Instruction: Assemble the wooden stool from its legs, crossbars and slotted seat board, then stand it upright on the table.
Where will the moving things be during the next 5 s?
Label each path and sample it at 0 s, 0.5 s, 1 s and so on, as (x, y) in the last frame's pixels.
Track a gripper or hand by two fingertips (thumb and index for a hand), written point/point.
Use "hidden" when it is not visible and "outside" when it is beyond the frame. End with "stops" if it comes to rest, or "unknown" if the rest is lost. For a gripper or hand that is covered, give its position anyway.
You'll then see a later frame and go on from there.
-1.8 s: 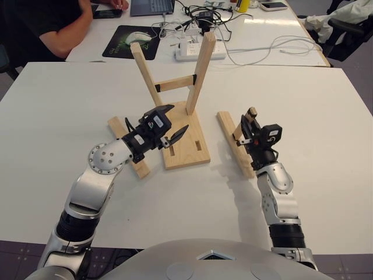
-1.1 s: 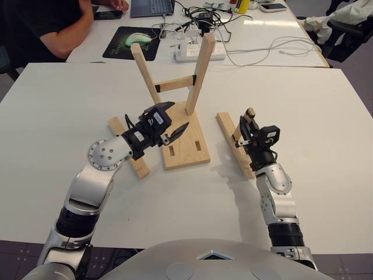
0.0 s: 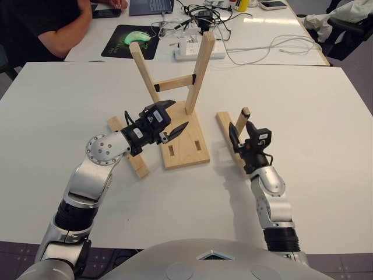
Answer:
left gripper: (176, 101)/(189, 122) (173, 100)/(187, 120) (167, 96)/(184, 113) (165, 96)/(182, 113) (164, 95)/(182, 113) (165, 95)/(183, 113) (165, 95)/(181, 112) (163, 94)/(180, 112) (163, 94)/(180, 112) (162, 95)/(179, 112) (156, 96)/(174, 112)
right gripper: (230, 122)/(248, 121) (235, 71)/(260, 67) (233, 37)/(244, 37) (232, 60)/(241, 60) (232, 61)/(240, 62) (234, 47)/(242, 47) (244, 34)/(252, 34) (235, 71)/(242, 71) (240, 44)/(247, 44) (239, 66)/(247, 66) (278, 59)/(290, 58)

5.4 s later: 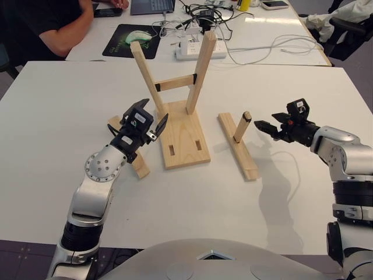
wooden leg with black-tipped crossbar: (240, 143) (240, 141) (241, 140) (251, 111) (261, 82) (261, 66) (217, 100) (206, 115) (206, 117) (198, 116) (188, 114)
left gripper: (149, 99)/(168, 113) (152, 100)/(170, 115) (154, 101)/(172, 116) (156, 94)/(170, 104) (157, 88)/(169, 92) (162, 83)/(171, 82) (179, 85)/(187, 86) (181, 87)/(190, 88) (178, 90)/(187, 91) (173, 91)/(182, 97) (167, 92)/(177, 102)
right gripper: (254, 122)/(272, 115) (244, 136)/(262, 129) (234, 151)/(252, 144) (241, 123)/(256, 119) (248, 95)/(260, 94) (247, 81)/(256, 81) (211, 121)/(220, 117) (201, 138)/(209, 130) (201, 141)/(208, 132) (206, 144)/(212, 136) (213, 148)/(218, 141)

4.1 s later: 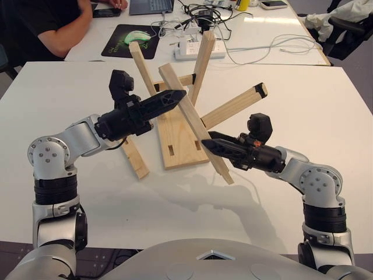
wooden seat board with two legs and crossbar: (180, 111) (180, 111) (180, 111) (180, 111) (180, 111) (180, 111) (183, 117) (189, 117) (190, 115) (187, 113) (184, 110)
wooden leg with black-tipped crossbar: (206, 117) (196, 115) (186, 114) (176, 112) (162, 114) (162, 121) (167, 136) (173, 139) (171, 138) (171, 136) (172, 133)
left gripper: (178, 90)/(186, 92) (172, 91)/(181, 98) (165, 92)/(176, 103) (158, 94)/(169, 109) (145, 100)/(154, 115) (148, 107)/(157, 125) (153, 122)/(160, 143) (160, 124)/(167, 145) (159, 124)/(165, 145) (154, 124)/(162, 146) (147, 124)/(159, 149)
right gripper: (201, 141)/(208, 132) (208, 145)/(213, 137) (214, 149)/(219, 142) (220, 152)/(223, 146) (219, 150)/(223, 144) (218, 149)/(222, 143) (217, 150)/(221, 143) (212, 165)/(218, 154) (205, 160)/(213, 144) (199, 163)/(206, 145) (192, 169)/(199, 150)

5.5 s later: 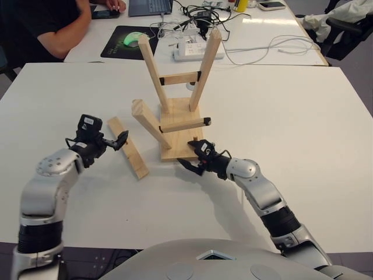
wooden leg with slot: (128, 147) (129, 147) (124, 146) (109, 146) (107, 146) (101, 145) (94, 144) (110, 112) (132, 72) (154, 32) (165, 38)
left gripper: (96, 129)/(128, 131) (115, 147)/(142, 148) (106, 148)/(130, 149) (94, 144)/(118, 146) (94, 153)/(117, 154) (90, 153)/(110, 153) (84, 150)/(100, 150) (103, 113)/(118, 117) (127, 68)/(143, 76) (152, 22)/(168, 35) (159, 30)/(175, 44)
right gripper: (177, 159)/(188, 142) (186, 158)/(197, 142) (185, 158)/(197, 142) (184, 157)/(196, 142) (185, 157)/(196, 142) (189, 158)/(200, 143) (194, 158)/(204, 144) (206, 115)/(212, 106) (221, 60)/(220, 58) (235, 6)/(228, 10) (220, 3)/(212, 8)

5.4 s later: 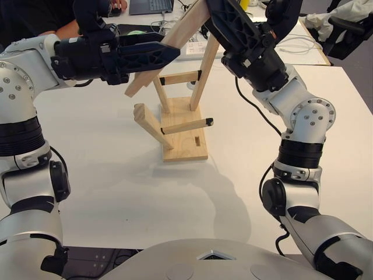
wooden leg with slot: (173, 42) (174, 44) (175, 46) (176, 48) (176, 49) (179, 45) (227, 33) (253, 53) (258, 84) (233, 109) (228, 107)
left gripper: (166, 37)/(181, 52) (165, 42)/(179, 57) (164, 46)/(177, 61) (163, 49)/(176, 64) (162, 52)/(174, 68) (156, 42)/(163, 57) (136, 74)/(142, 92) (139, 95)/(147, 116) (142, 104)/(151, 127) (140, 101)/(149, 124) (140, 101)/(149, 125)
right gripper: (207, 0)/(198, 7) (212, 0)/(203, 8) (217, 0)/(208, 9) (219, 0)/(210, 8) (221, 0)/(211, 6) (225, 0)/(216, 3) (269, 0)/(261, 0) (276, 26)/(275, 29) (265, 63)/(267, 62) (232, 98)/(234, 89) (225, 101)/(226, 89)

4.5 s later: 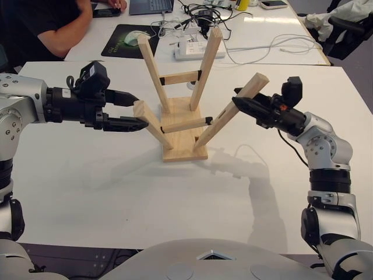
wooden seat board with two legs and crossbar: (182, 104) (181, 103) (180, 102) (180, 102) (179, 101) (178, 100) (178, 100) (178, 98) (175, 97) (172, 97) (168, 98)
wooden leg with black-tipped crossbar: (162, 123) (161, 122) (161, 121) (161, 121) (151, 116) (142, 112) (143, 113) (140, 109) (134, 106) (130, 105) (126, 106)
wooden leg with slot: (233, 109) (228, 107) (227, 105) (230, 102) (231, 101) (227, 103) (217, 110) (211, 110) (203, 110) (194, 110) (185, 114)
left gripper: (140, 101)/(149, 124) (140, 101)/(149, 125) (141, 100)/(150, 124) (142, 99)/(149, 122) (124, 90)/(132, 112) (111, 85)/(120, 107) (113, 91)/(124, 113) (114, 93)/(124, 114) (114, 95)/(123, 116) (113, 99)/(124, 120) (111, 101)/(123, 121)
right gripper: (232, 98)/(234, 89) (225, 101)/(226, 89) (222, 103)/(222, 89) (225, 100)/(225, 85) (226, 99)/(227, 84) (222, 101)/(224, 86) (213, 107)/(216, 94) (206, 109)/(210, 95) (196, 111)/(201, 97) (186, 113)/(192, 99) (174, 118)/(181, 103)
hand on the left: outside outside outside (87, 2)/(94, 1) (99, 1)/(106, 2) (108, 1)/(115, 2) outside outside outside outside outside

